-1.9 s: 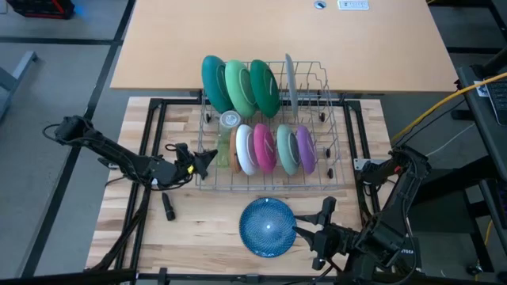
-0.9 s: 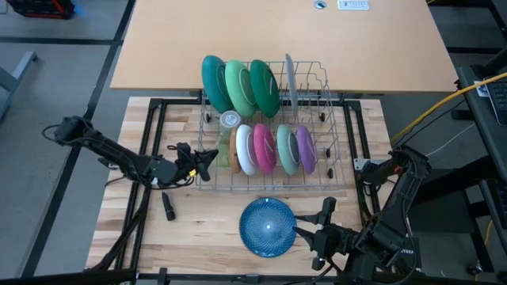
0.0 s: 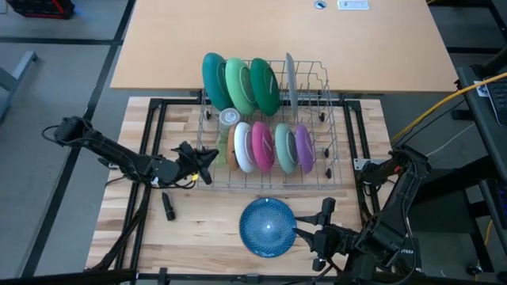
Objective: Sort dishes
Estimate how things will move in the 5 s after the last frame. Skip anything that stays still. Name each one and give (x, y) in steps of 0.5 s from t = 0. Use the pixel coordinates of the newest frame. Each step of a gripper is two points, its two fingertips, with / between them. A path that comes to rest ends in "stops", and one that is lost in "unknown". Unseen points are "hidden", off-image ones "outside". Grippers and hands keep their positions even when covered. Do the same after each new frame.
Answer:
robot's left gripper: (218, 150)/(219, 151) (214, 144)/(219, 150) (214, 140)/(218, 146) (223, 158)/(225, 166) (231, 152)/(233, 161) (289, 145)/(288, 153) (297, 148)/(294, 153) (299, 139)/(296, 144) (298, 149)/(295, 155) (286, 151)/(283, 156) (278, 141)/(276, 146)
robot's right gripper: (293, 228)/(295, 218) (293, 228)/(295, 218) (292, 227)/(294, 217) (275, 187)/(281, 180) (285, 153)/(292, 148) (315, 127)/(322, 122) (313, 138)/(319, 132) (313, 138)/(319, 132) (312, 144)/(318, 137) stops

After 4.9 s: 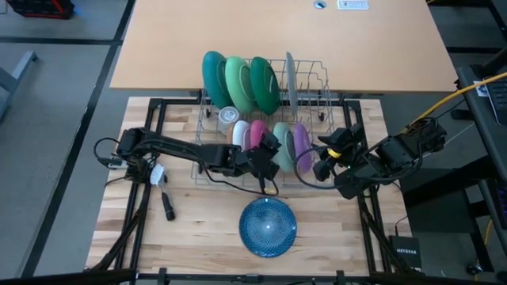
robot's left gripper: (281, 143)/(279, 149) (273, 137)/(271, 142) (281, 139)/(279, 143) (284, 140)/(282, 144) (285, 142)/(285, 142) (291, 134)/(291, 134) (286, 126)/(286, 126) (281, 122)/(281, 122) (280, 121)/(280, 121) (272, 128)/(272, 128) (280, 130)/(280, 130)

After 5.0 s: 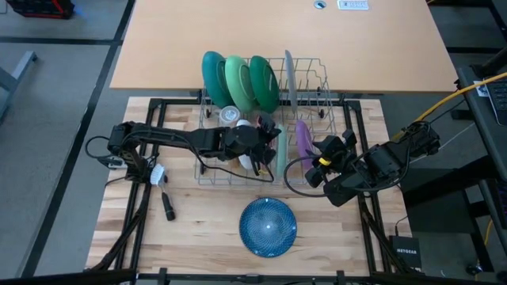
small pale teal plate: (281, 151) (278, 147) (277, 152) (277, 149) (277, 148) (275, 142) (272, 147) stops
robot's left gripper: (280, 130)/(280, 130) (274, 123)/(274, 123) (277, 132)/(277, 132) (278, 127)/(278, 127) (277, 124)/(277, 124) (271, 118)/(271, 118) (271, 124)/(269, 128) (270, 124)/(267, 130) (263, 126)/(259, 131) (274, 143)/(271, 149) (291, 151)/(288, 155)

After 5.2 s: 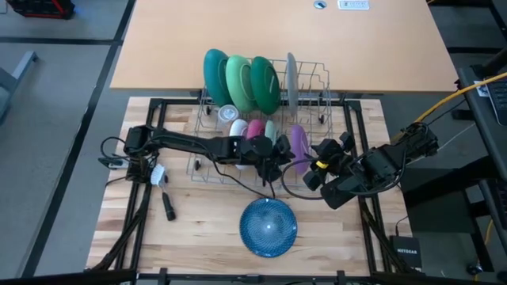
robot's left gripper: (294, 155)/(291, 159) (299, 152)/(295, 156) (298, 153)/(298, 153) (303, 149)/(303, 149) (303, 146)/(303, 146) (303, 136)/(303, 136) (299, 127)/(299, 127) (295, 130)/(295, 130) (297, 130)/(297, 130) (294, 125)/(294, 125) (293, 128)/(293, 128)

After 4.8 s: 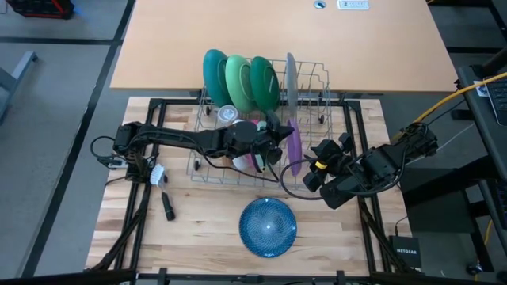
small purple plate: (295, 148) (294, 150) (292, 152) (291, 154) (287, 157) (285, 158) stops
robot's left gripper: (293, 128)/(293, 128) (294, 130)/(294, 130) (294, 132)/(294, 132) (290, 132)/(290, 132) (280, 139)/(280, 139) (280, 135)/(278, 140) (265, 143)/(262, 149) (244, 171)/(240, 178) (243, 205)/(238, 211) (241, 221)/(236, 226) (245, 223)/(240, 227)
robot's right gripper: (305, 155)/(311, 149) (305, 155)/(311, 149) (305, 155)/(311, 149) (305, 155)/(311, 149) (305, 155)/(311, 149) (304, 157)/(310, 150) (291, 169)/(297, 162) (286, 174)/(292, 168) (291, 211)/(296, 205) (303, 229)/(310, 226) (297, 230)/(303, 230)

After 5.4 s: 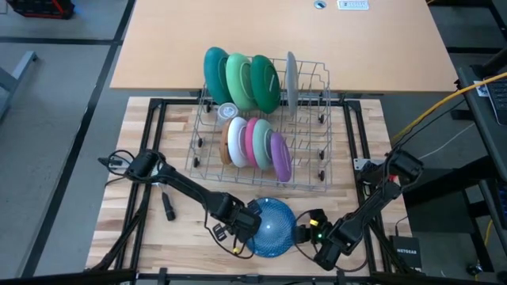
blue patterned plate: (268, 227) (268, 227) (265, 228) (263, 228) (261, 227) (260, 226) (261, 217) (277, 180) (320, 114) (337, 78) (313, 86)
robot's left gripper: (247, 222)/(242, 226) (251, 223)/(245, 227) (254, 225)/(248, 228) (254, 225)/(249, 228) (255, 226)/(249, 230) (257, 228)/(251, 232) (248, 208)/(244, 214) (212, 166)/(211, 175) (192, 142)/(193, 150) (186, 130)/(188, 138) (188, 128)/(190, 136)
robot's right gripper: (293, 231)/(298, 230) (287, 231)/(291, 230) (277, 232)/(281, 232) (269, 228)/(274, 227) (270, 234)/(271, 234) (269, 240)/(270, 240) (271, 228)/(272, 227) (290, 191)/(290, 189) (331, 133)/(332, 132) (356, 85)/(358, 84) (329, 100)/(331, 99)

